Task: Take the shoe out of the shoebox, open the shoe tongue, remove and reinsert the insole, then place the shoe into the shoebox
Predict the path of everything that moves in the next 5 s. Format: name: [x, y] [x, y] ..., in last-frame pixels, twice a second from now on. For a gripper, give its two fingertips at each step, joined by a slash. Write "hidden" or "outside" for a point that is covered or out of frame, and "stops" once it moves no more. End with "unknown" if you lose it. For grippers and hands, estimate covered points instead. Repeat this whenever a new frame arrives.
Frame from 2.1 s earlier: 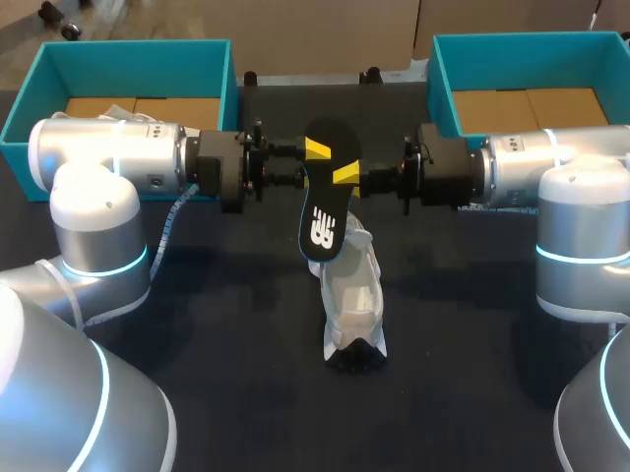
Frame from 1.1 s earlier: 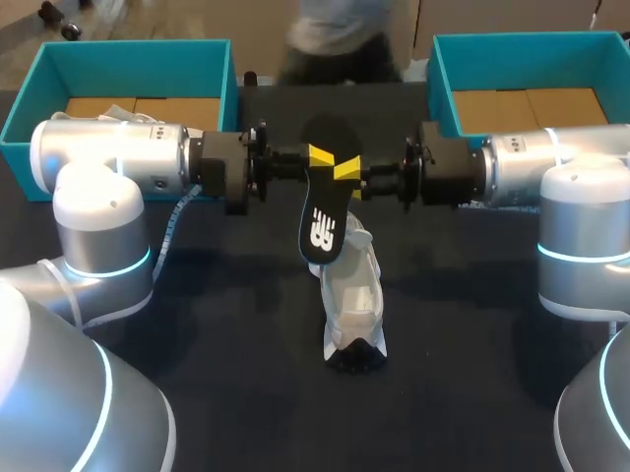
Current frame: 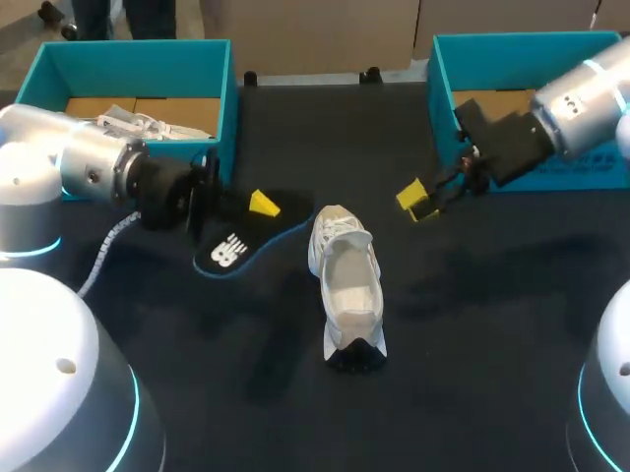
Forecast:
black insole with white logo: [252, 231] [259, 247] [259, 270] [263, 281] [279, 292] [290, 301] [300, 308] [314, 303] [323, 300] [331, 297] [333, 297]
robot's left gripper: [277, 212]/[276, 216] [274, 219]/[274, 223] [284, 253]/[284, 258] [295, 275]/[294, 280] [313, 285]/[312, 289] [313, 300]/[312, 305] [320, 304]/[320, 308] [339, 299]/[338, 303] [344, 296]/[344, 300] [354, 296]/[353, 300] [352, 295]/[352, 299]
robot's right gripper: [399, 205]/[410, 216] [414, 213]/[425, 209] [443, 271]/[439, 245] [436, 297]/[432, 261] [418, 313]/[414, 274] [398, 330]/[396, 282] stops

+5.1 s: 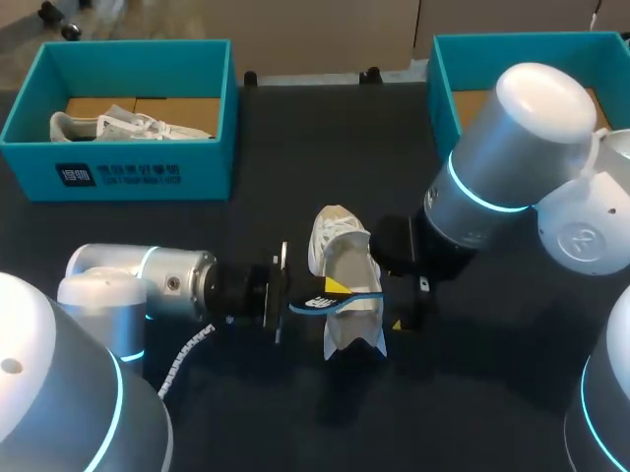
black insole with white logo: [333, 297] [339, 295] [344, 299] [346, 296] [351, 302] [351, 296] [350, 285] [351, 278] [352, 277] [350, 274] [351, 271]
robot's left gripper: [352, 295]/[351, 299] [355, 292]/[355, 296] [352, 293]/[352, 297] [349, 291]/[349, 295] [353, 284]/[352, 300] [357, 284]/[356, 302] [356, 291]/[355, 295] [355, 289]/[354, 292] [361, 281]/[359, 303] [358, 295]/[358, 299] [360, 289]/[359, 292]

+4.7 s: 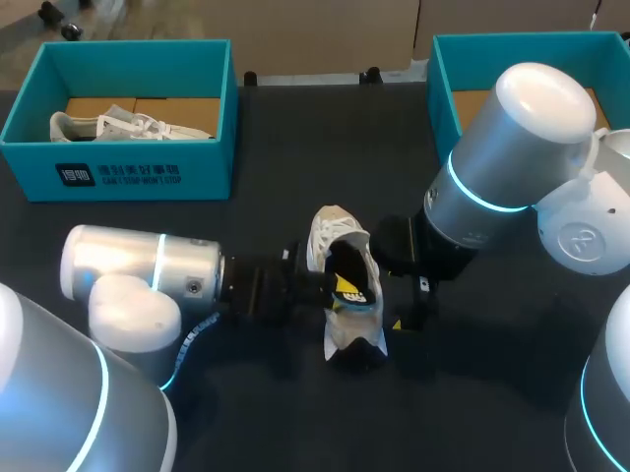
robot's left gripper: [356, 293]/[355, 296] [364, 285]/[362, 293] [356, 292]/[354, 300] [353, 291]/[353, 294] [357, 285]/[353, 303] [350, 301]/[349, 304] [359, 290]/[353, 308] [337, 272]/[326, 300] [317, 270]/[303, 293] [286, 231]/[267, 253] [272, 221]/[267, 224]
robot's right gripper: [400, 327]/[396, 279] [400, 327]/[396, 279] [400, 327]/[396, 279] [400, 327]/[396, 279] [400, 327]/[396, 279] [400, 327]/[396, 279] [400, 327]/[396, 279] [408, 321]/[403, 273] [471, 301]/[456, 253] [487, 302]/[471, 254] [487, 302]/[471, 254]

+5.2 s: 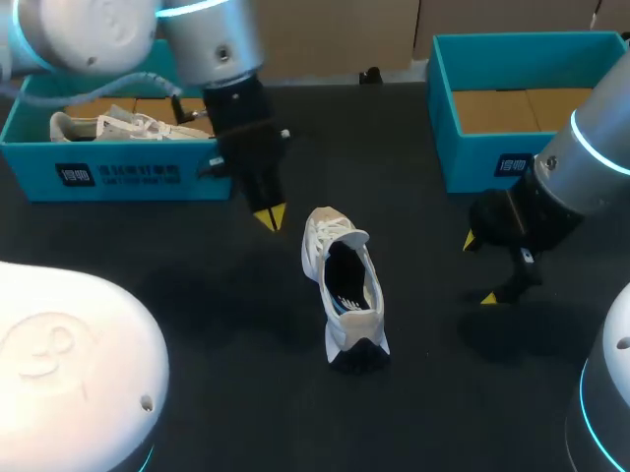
robot's left gripper: [275, 226]/[274, 227] [294, 243]/[293, 243] [318, 267]/[317, 267] [335, 277]/[334, 277] [338, 303]/[337, 303] [340, 313]/[339, 313] [344, 328]/[343, 328] [354, 320]/[353, 320] [348, 334]/[347, 334] [359, 325]/[358, 326] [355, 333]/[354, 333]
robot's right gripper: [487, 302]/[471, 254] [487, 302]/[471, 254] [487, 302]/[471, 254] [487, 301]/[471, 254] [534, 286]/[516, 240] stops

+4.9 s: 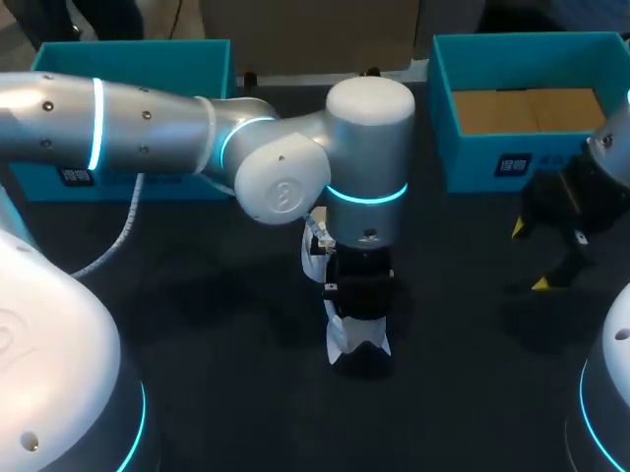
robot's left gripper: [355, 334]/[354, 334] [358, 320]/[357, 320] [351, 299]/[350, 299] [352, 283]/[342, 285] [367, 282]/[324, 292] [374, 282]/[324, 291] [376, 284]/[325, 294] [369, 261]/[320, 274] [362, 222]/[314, 238] [336, 198]/[303, 207] [345, 236]/[321, 241]

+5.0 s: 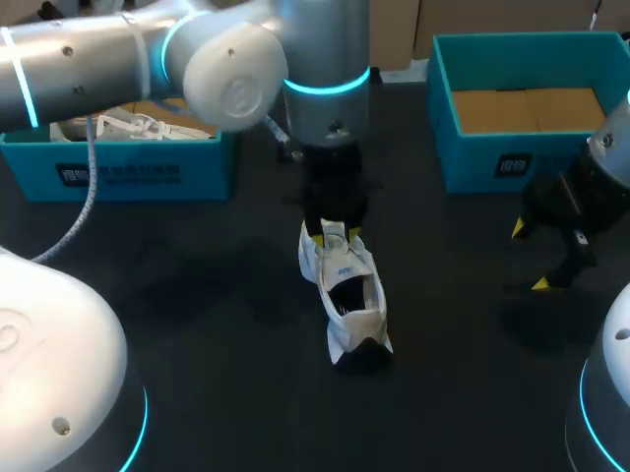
robot's left gripper: [345, 236]/[321, 241] [359, 270]/[337, 274] [358, 277]/[336, 280] [364, 247]/[322, 263] [361, 240]/[312, 262] [352, 248]/[321, 283] [358, 274]/[355, 313] [355, 305]/[368, 352] [356, 312]/[369, 359] [363, 325]/[380, 372] [360, 331]/[372, 362]

